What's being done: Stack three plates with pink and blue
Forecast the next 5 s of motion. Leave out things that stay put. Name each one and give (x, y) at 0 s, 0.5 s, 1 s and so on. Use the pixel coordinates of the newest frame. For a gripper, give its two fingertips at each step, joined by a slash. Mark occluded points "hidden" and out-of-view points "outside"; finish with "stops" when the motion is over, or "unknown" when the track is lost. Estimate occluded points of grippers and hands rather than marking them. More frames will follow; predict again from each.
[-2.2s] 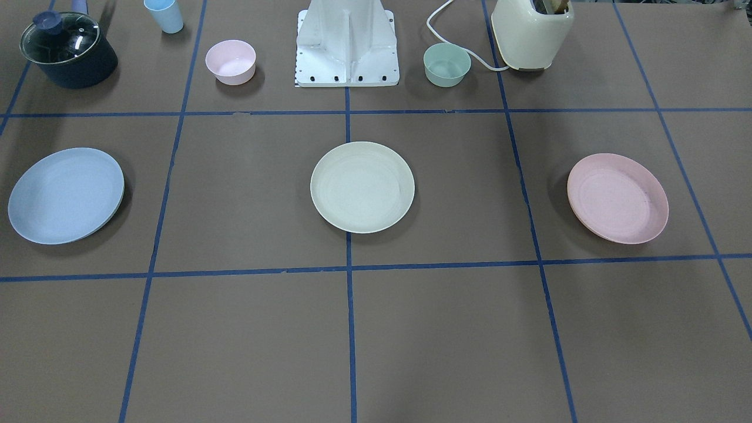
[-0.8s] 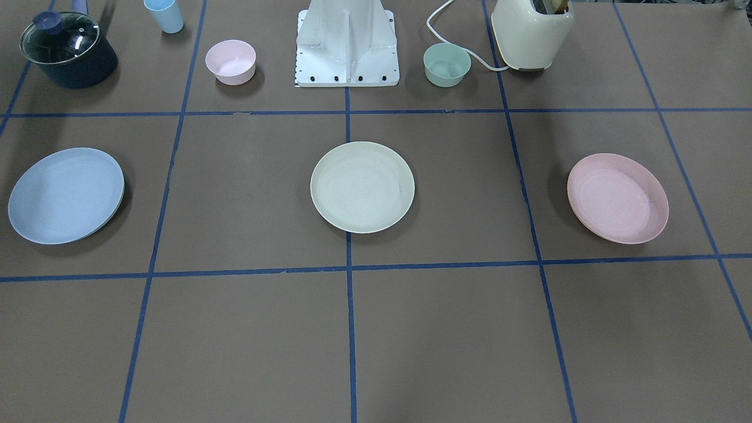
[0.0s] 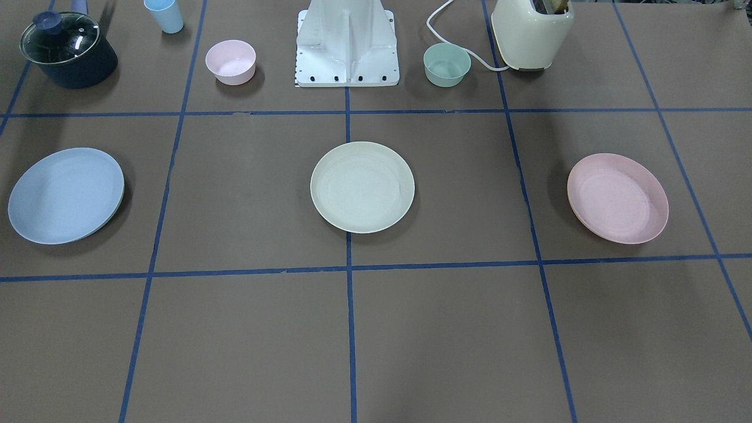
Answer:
pink plate: (618, 199) (618, 199) (618, 199) (618, 199) (618, 199) (618, 199) (620, 198) (620, 194) (618, 187) (615, 181) (608, 177)
robot's left gripper: outside outside/(736, 168) (727, 188)/(693, 182) (682, 194)/(651, 193) (673, 197)/(646, 196) (665, 198)/(648, 197) (663, 198)/(651, 197) (661, 193)/(657, 193) (657, 182)/(655, 181) (662, 177)/(660, 176) (656, 173)/(654, 173)

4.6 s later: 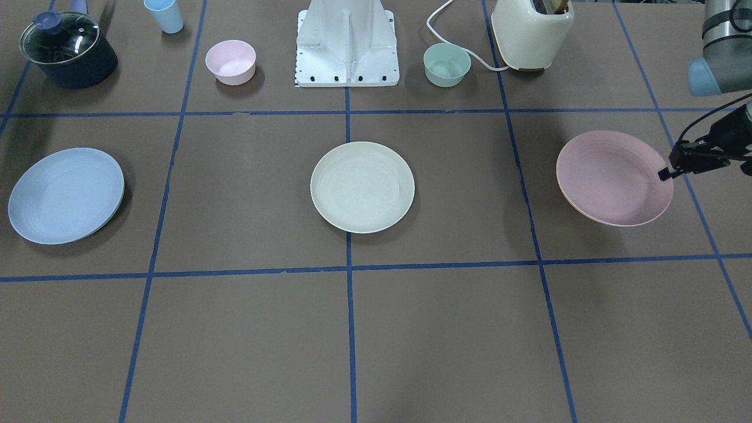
pink plate: (615, 179) (605, 177) (596, 175) (576, 172) (530, 165) (484, 167) (427, 166) (385, 168) (375, 175) (366, 182) (365, 183)
blue plate: (66, 195) (66, 195) (66, 195) (66, 195) (66, 195) (69, 191) (75, 186) (81, 182) (83, 181) (85, 179) (156, 185)
robot's left gripper: (662, 178)/(661, 177) (651, 172)/(649, 171) (641, 170)/(639, 170) (636, 168)/(634, 168) (585, 161)/(583, 161) (527, 162)/(525, 161) (485, 163)/(483, 163) (415, 157)/(413, 157) (402, 168)/(401, 168) (412, 171)/(409, 171) (430, 160)/(403, 160)
robot's right gripper: outside (3, 187)/outside (17, 197)/outside (27, 197)/outside (28, 198)/(4, 204) (25, 200)/(10, 203) (31, 195)/(28, 196) (24, 190)/(23, 190) (27, 187)/(26, 188) (31, 185)/(29, 185) (38, 190)/(36, 190)

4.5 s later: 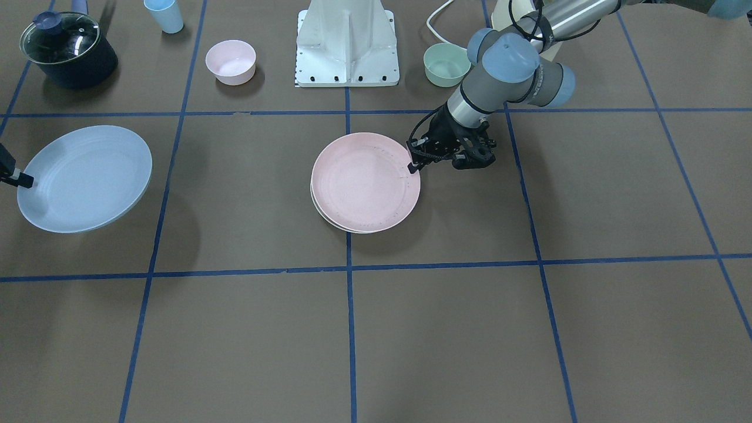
blue plate: (85, 179) (158, 185) (231, 192) (304, 199) (338, 189) (360, 183) stops
robot's left gripper: (412, 170)/(409, 171) (431, 160)/(403, 160) (489, 163)/(451, 161) (587, 182)/(542, 176) (636, 191)/(589, 184) (651, 190)/(603, 182) (660, 191)/(612, 183) (689, 187)/(640, 178) outside/(722, 174) outside outside
robot's right gripper: (31, 185)/(29, 185) (38, 190)/(36, 191) (115, 200)/(114, 201) (245, 197)/(243, 197) (301, 184)/(299, 184) (313, 180)/(311, 181) (320, 177)/(308, 179) (291, 169)/(251, 167) (199, 183)/(153, 184) (71, 194)/(14, 200) outside

